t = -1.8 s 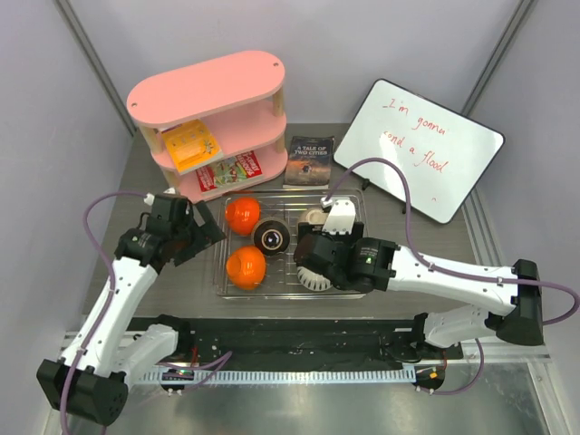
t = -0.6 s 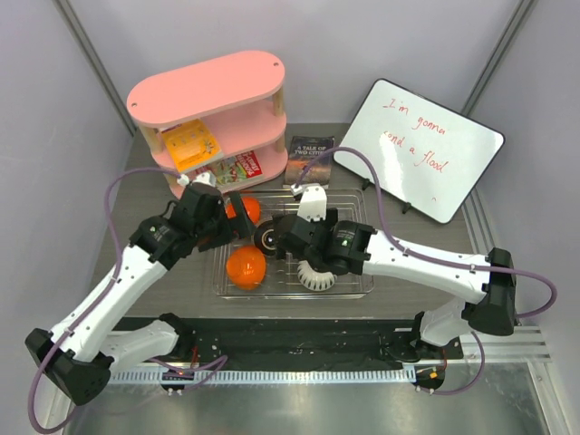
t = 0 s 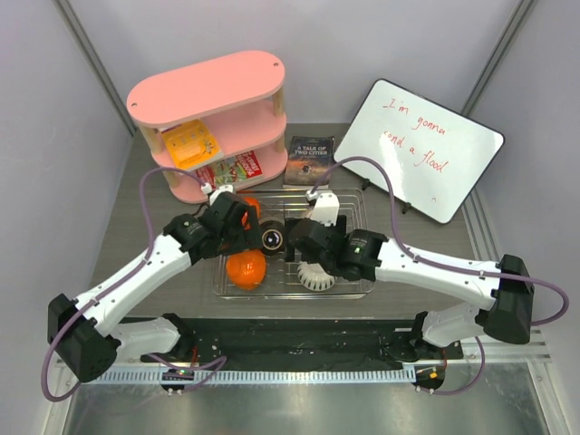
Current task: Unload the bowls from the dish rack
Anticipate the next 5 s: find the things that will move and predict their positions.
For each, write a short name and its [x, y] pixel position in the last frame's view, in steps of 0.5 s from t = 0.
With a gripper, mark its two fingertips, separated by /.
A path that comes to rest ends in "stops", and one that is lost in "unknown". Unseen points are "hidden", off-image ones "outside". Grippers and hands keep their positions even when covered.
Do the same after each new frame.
orange bowl with white interior: [246, 267] [246, 267] [246, 267] [246, 267] [246, 267] [246, 267] [247, 266] [254, 262] [259, 260] [242, 255] [213, 248]
robot's left gripper: [227, 249]/[260, 242] [234, 250]/[269, 251] [233, 257]/[266, 262] [236, 262]/[268, 267] [231, 263]/[261, 264] [238, 264]/[258, 264] [239, 263]/[260, 263] [243, 259]/[265, 258] [245, 256]/[267, 253] [232, 251]/[256, 245] [192, 242]/[215, 229]
robot's right gripper: [289, 246]/[324, 243] [295, 247]/[327, 246] [303, 245]/[335, 246] [314, 247]/[345, 250] [316, 248]/[348, 251] [320, 250]/[352, 253] [320, 251]/[351, 254] stops

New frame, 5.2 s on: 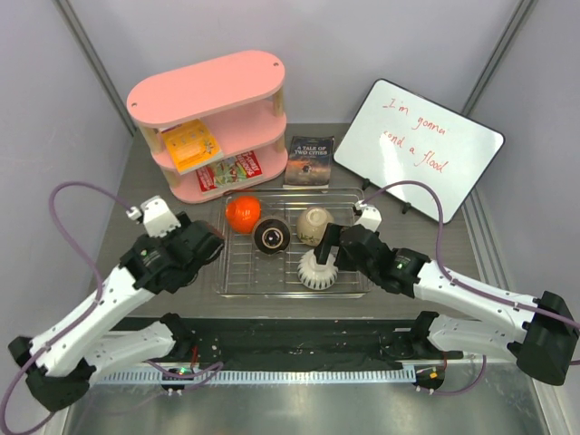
orange bowl with white interior: [201, 245] [184, 239] [188, 235] [191, 238] [194, 238] [197, 243] [195, 255] [193, 250] [192, 241] [186, 242] [185, 242]
robot's left gripper: [168, 250]/[191, 236] [167, 244]/[186, 230] [180, 234]/[196, 220] [182, 241]/[193, 225] [185, 243]/[193, 226] [183, 249]/[191, 232] [177, 266]/[186, 248] [177, 259]/[181, 251] [180, 256]/[181, 255] [172, 257]/[172, 256] [161, 260]/[173, 240]

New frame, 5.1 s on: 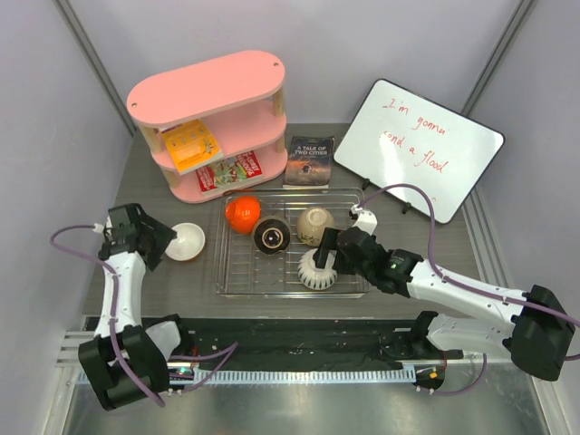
red-orange bowl: [243, 214] [243, 214] [243, 214] [243, 214] [243, 214] [240, 214] [244, 215] [248, 213] [231, 207] [192, 223] [189, 233]
robot's left gripper: [161, 257]/[173, 236] [198, 194]/[222, 183] [228, 199]/[257, 200] [236, 205]/[263, 211] [232, 202]/[258, 209] [235, 204]/[251, 209] [230, 210]/[231, 210] [230, 207]/[231, 207] [217, 195]/[217, 195] [174, 229]/[175, 229] [173, 244]/[174, 244]

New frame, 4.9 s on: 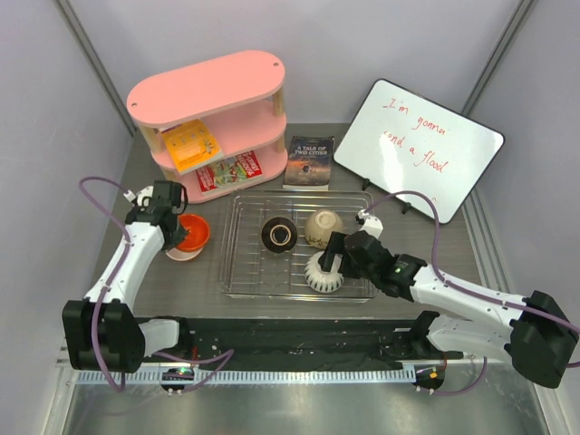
robot's left gripper: [173, 244]/[173, 244] [173, 248]/[175, 246] [164, 247]/[179, 236] [214, 213]/[239, 204] [245, 229]/[270, 222] [258, 232]/[284, 226] [262, 233]/[286, 228] [266, 232]/[289, 228] [266, 235]/[286, 231] [267, 234]/[283, 230] [253, 226]/[275, 223]

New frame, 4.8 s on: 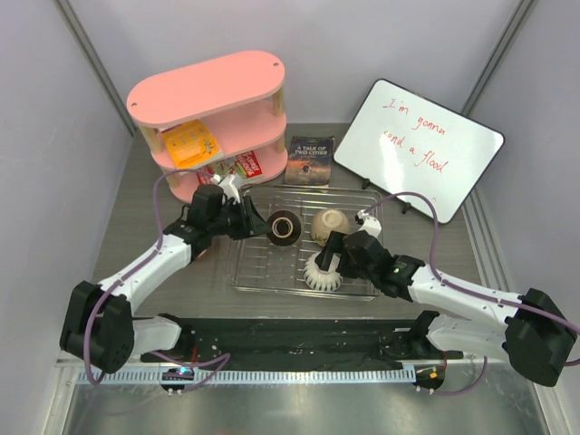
dark patterned bowl: [283, 228] [282, 229] [284, 230] [286, 230] [287, 230] [285, 232] [280, 232] [273, 232] [267, 230] [261, 229] [259, 233]
wire dish rack: [307, 242] [307, 242] [307, 242] [307, 242] [307, 242] [303, 244] [299, 245] [294, 245] stops
beige bowl: [330, 227] [330, 227] [330, 227] [330, 227] [330, 228] [327, 229] [323, 230] [318, 230] stops
robot's left gripper: [262, 230]/[271, 228] [255, 231]/[278, 228] [265, 236]/[285, 231] [271, 235]/[288, 230] [271, 235]/[284, 231] [269, 235]/[283, 231] [263, 232]/[279, 228] [257, 229]/[275, 225] [261, 227]/[278, 224] [253, 212]/[271, 210] [245, 223]/[265, 222]

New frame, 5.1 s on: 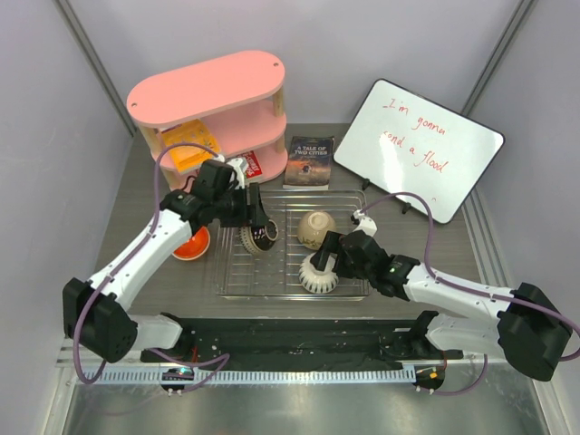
dark patterned bowl: [259, 235] [267, 232] [269, 231] [249, 231] [237, 232] [207, 226] [186, 234] stops
robot's left gripper: [246, 222]/[266, 221] [260, 219]/[280, 219] [270, 224]/[285, 224] [272, 230]/[275, 230] [261, 234]/[262, 234] [235, 218]/[236, 218] [205, 233]/[206, 233] [205, 234]/[206, 234] [200, 231]/[207, 230] [192, 226]/[209, 222] [235, 207]/[259, 205]

